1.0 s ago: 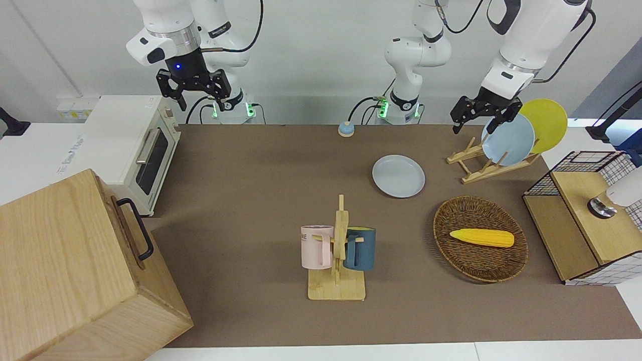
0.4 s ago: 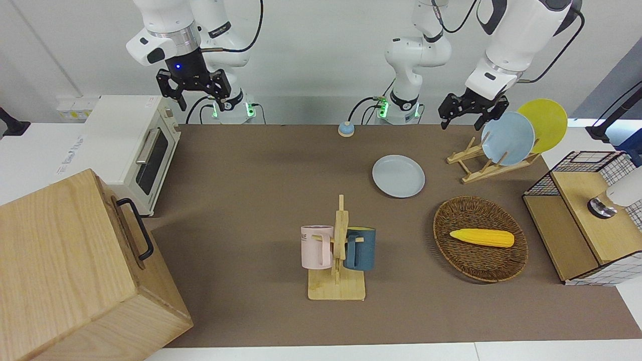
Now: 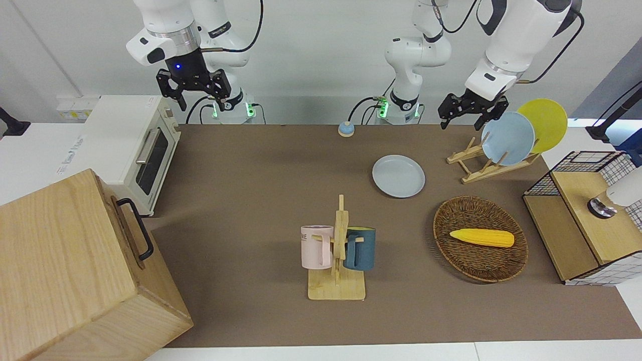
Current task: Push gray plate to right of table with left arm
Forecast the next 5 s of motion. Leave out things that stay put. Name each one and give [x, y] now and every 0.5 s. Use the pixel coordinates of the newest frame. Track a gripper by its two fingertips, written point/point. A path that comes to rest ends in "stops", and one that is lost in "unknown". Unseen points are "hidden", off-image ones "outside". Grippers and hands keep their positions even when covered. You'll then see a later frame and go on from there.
gray plate: [398, 175] [398, 175] [398, 175] [398, 175] [398, 175] [398, 175] [398, 175] [397, 175] [393, 175] [378, 174] [355, 172]
robot's left gripper: [444, 127]/[475, 128] [440, 138]/[469, 137] [432, 156]/[457, 155] [429, 164]/[451, 163] [423, 168]/[442, 167] [419, 168]/[437, 167] [413, 170]/[429, 169] [417, 171]/[419, 170] [415, 170]/[416, 170] [399, 169]/[400, 169] [374, 166]/[375, 166]

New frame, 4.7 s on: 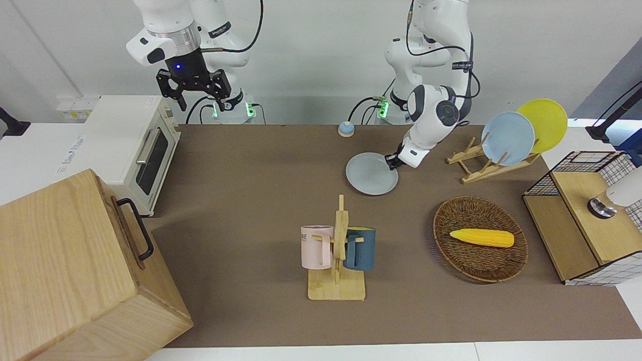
gray plate: [372, 173] [346, 171] [327, 170] [311, 169] [296, 168] [285, 170] [277, 172] stops
robot's left gripper: [392, 168]/[393, 168] [365, 165]/[366, 165] [342, 161]/[343, 160] [330, 160]/[331, 160] [316, 160]/[316, 160] [306, 163]/[307, 163] [297, 165]/[299, 164] [298, 163]/[311, 160] [330, 153]/[351, 146] [403, 155]/[426, 148] [438, 133]/[468, 130]

